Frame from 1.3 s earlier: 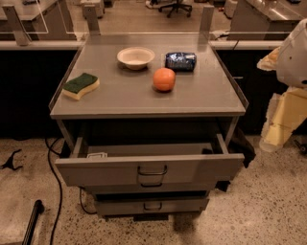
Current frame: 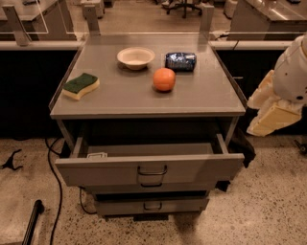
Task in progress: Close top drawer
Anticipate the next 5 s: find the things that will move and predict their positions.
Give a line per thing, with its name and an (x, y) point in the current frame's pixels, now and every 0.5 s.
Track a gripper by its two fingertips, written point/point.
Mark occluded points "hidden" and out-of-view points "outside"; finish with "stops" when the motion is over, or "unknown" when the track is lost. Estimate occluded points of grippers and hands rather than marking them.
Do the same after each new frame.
gray drawer with metal handle: (150, 158) (150, 158) (150, 158) (150, 158) (150, 158) (150, 158) (150, 158) (150, 158) (150, 158) (149, 155) (149, 151)
robot gripper with yellow fingers: (249, 132)/(248, 104) (235, 146)/(234, 140) (218, 173)/(217, 168) (219, 176)/(218, 170) (213, 182)/(213, 177) (204, 187)/(203, 182) (201, 189)/(200, 184) (198, 183)/(198, 178) (194, 177)/(194, 171) (191, 171)/(191, 166) (188, 166)/(188, 161)

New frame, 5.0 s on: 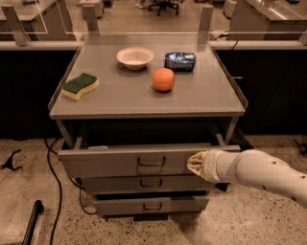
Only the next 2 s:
gray drawer with metal handle: (149, 151) (149, 145) (149, 141) stops
robot gripper with yellow fingers: (188, 166)/(188, 161) (185, 158)/(185, 153) (182, 152)/(183, 148) (183, 155)/(183, 150) (184, 160)/(184, 156)

